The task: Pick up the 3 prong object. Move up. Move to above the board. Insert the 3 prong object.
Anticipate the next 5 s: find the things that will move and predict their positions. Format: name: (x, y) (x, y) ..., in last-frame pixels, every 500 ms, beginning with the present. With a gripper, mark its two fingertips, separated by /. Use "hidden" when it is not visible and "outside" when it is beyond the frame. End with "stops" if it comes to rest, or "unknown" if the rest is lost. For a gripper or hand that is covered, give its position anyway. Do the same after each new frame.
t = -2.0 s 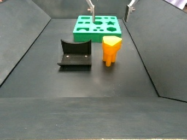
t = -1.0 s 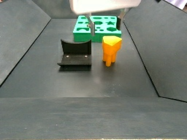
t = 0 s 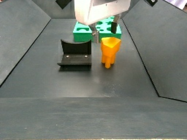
orange three-prong object: (110, 51) (110, 51) (110, 51) (110, 51) (110, 51) (110, 50) (110, 49) (110, 42) (111, 30) (113, 19) (114, 7)
gripper: (97, 42)/(112, 34) (101, 46)/(115, 37) (106, 52)/(119, 42) (106, 53)/(119, 44) (110, 54)/(115, 50) (109, 53)/(115, 49) (109, 53)/(115, 48) (110, 44)/(116, 40) (112, 33)/(118, 29) (118, 13)/(125, 10) outside

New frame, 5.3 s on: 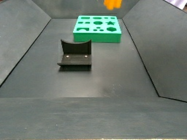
orange three-prong object: (115, 0) hidden hidden hidden hidden hidden hidden hidden (108, 0) (108, 2) (109, 6)
gripper: outside outside outside outside outside outside outside outside outside outside/(106, 0) (104, 3)/(105, 5)

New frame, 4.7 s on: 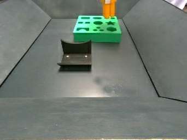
orange three-prong object: (109, 4) (110, 7) (106, 9) (99, 10) (97, 12) (97, 15) (98, 16) (98, 17) stops
gripper: (103, 1)/(106, 2) (105, 4)/(104, 6) (103, 6)/(100, 8) (96, 7)/(92, 9) (96, 9)/(91, 11) (96, 12)/(92, 14) (97, 13)/(92, 15) (97, 14)/(93, 16) stops

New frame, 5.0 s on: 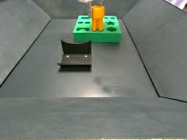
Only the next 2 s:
orange three-prong object: (98, 18) (98, 17) (99, 17) (100, 19) (101, 21)
gripper: (96, 15)/(92, 17) (96, 14)/(93, 16) (97, 14)/(93, 16) (98, 15)/(95, 17) (100, 21)/(97, 23)

